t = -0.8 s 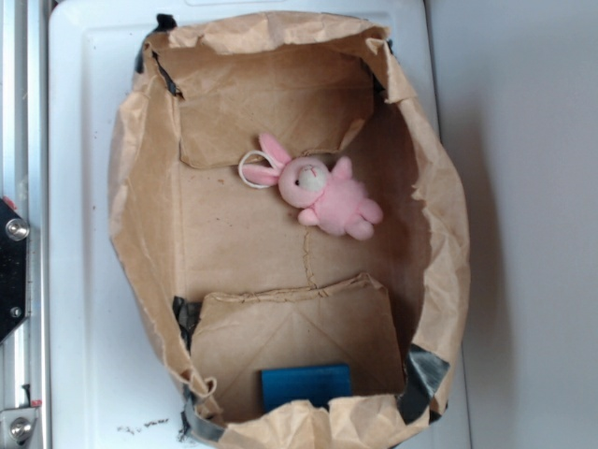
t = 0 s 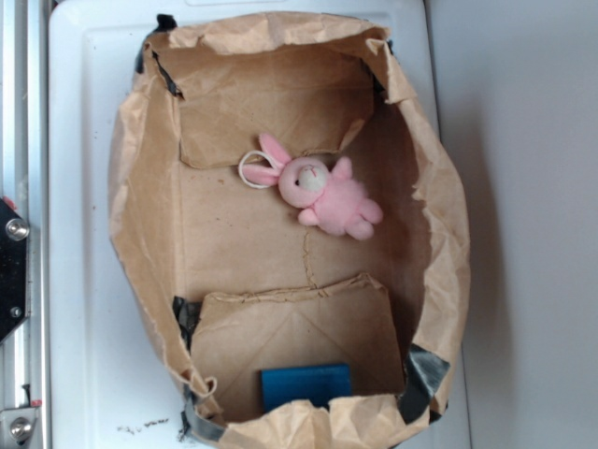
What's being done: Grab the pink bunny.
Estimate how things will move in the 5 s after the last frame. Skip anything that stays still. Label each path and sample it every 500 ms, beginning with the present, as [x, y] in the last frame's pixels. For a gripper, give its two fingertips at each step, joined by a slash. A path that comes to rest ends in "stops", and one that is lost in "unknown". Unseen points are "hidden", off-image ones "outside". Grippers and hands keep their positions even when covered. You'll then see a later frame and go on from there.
robot's right gripper: outside [158, 100]/[168, 233] [295, 64]/[281, 174] [346, 94]/[315, 192] [359, 103]/[324, 195] [360, 103]/[325, 195] [373, 155]/[335, 235] [393, 171]/[352, 251] [410, 136]/[371, 216] [408, 136]/[372, 212] [390, 152]/[354, 227]

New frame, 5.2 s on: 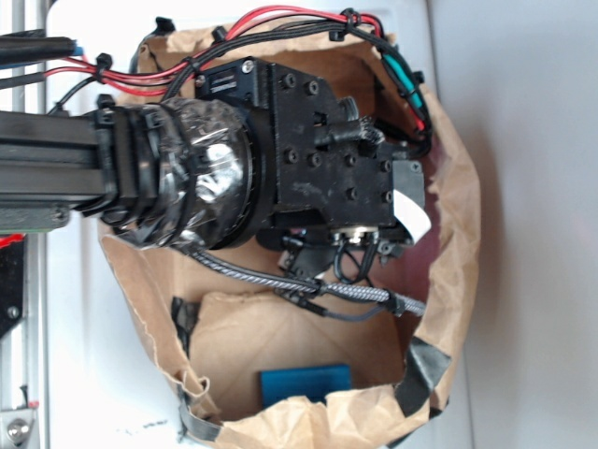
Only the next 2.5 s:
pink plush bunny: [331, 223] [329, 215] [328, 208] [327, 202] hidden hidden
robot's right gripper: [389, 147]/[353, 222] [391, 132]/[357, 204] [387, 136]/[362, 192] [362, 140]/[341, 195] [328, 174]/[333, 243] [312, 144]/[333, 219]

